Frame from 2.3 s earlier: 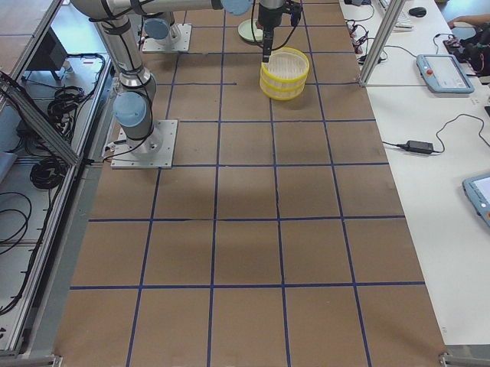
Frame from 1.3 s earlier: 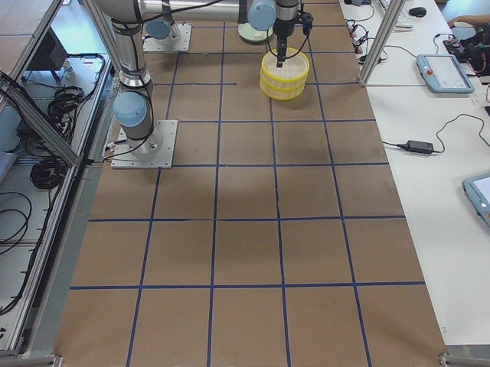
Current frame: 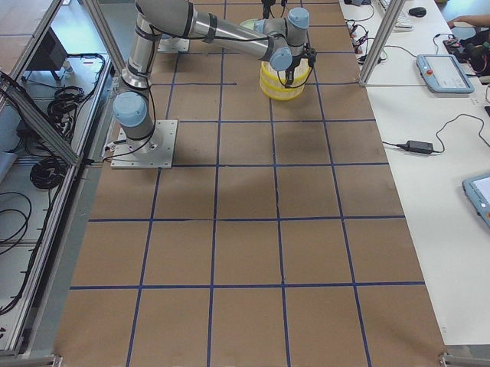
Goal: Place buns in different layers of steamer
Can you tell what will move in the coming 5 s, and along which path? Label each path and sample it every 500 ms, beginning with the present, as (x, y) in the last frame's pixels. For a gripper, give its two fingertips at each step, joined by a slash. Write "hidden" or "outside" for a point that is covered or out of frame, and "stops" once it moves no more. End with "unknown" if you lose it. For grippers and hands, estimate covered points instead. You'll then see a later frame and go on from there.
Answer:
yellow steamer layer: (285, 68) (287, 76) (288, 84) (290, 92) (291, 101) (291, 101) (291, 94) (290, 87) (289, 81) (287, 75) (285, 69)
right gripper: (289, 86)/(289, 83) (291, 92)/(291, 90) (293, 99)/(293, 96) (294, 107)/(294, 105) (296, 115)/(296, 113) (296, 115)/(296, 113) (295, 109)/(295, 107) (294, 102)/(294, 100) (291, 95)/(291, 93) (286, 88)/(286, 86) (282, 81)/(282, 79)
left gripper: (266, 21)/(266, 18) (265, 25)/(265, 22) (265, 30)/(265, 27) (269, 28)/(269, 25) (274, 25)/(274, 22) (278, 36)/(278, 33) (279, 42)/(279, 39) (280, 48)/(280, 45) (277, 46)/(277, 42) (273, 38)/(273, 35) (268, 30)/(268, 27)

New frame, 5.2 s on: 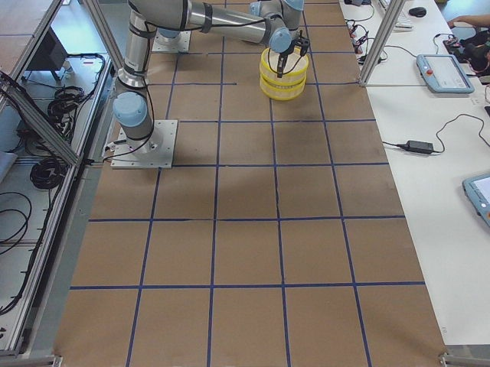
left gripper: (266, 27)/(266, 24) (265, 26)/(265, 23) (264, 26)/(264, 23) (264, 26)/(264, 23) (264, 26)/(264, 23) (265, 26)/(265, 23) (266, 26)/(266, 23) (267, 26)/(267, 23) (270, 26)/(270, 23) (272, 27)/(272, 24) (277, 35)/(277, 32)

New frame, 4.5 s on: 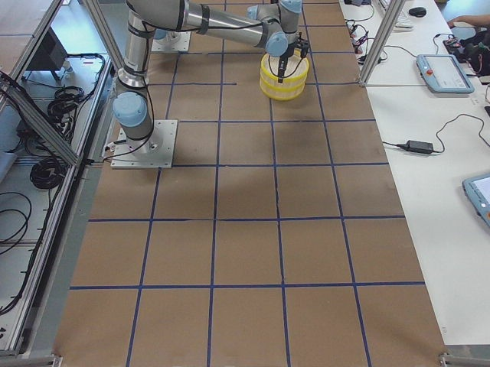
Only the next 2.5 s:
right gripper: (280, 83)/(280, 80) (277, 71)/(277, 68) (274, 60)/(274, 57) stops
left gripper: (273, 28)/(273, 24) (278, 36)/(278, 33) (283, 44)/(283, 41) (284, 45)/(284, 42) (283, 36)/(283, 33) (281, 24)/(281, 21)

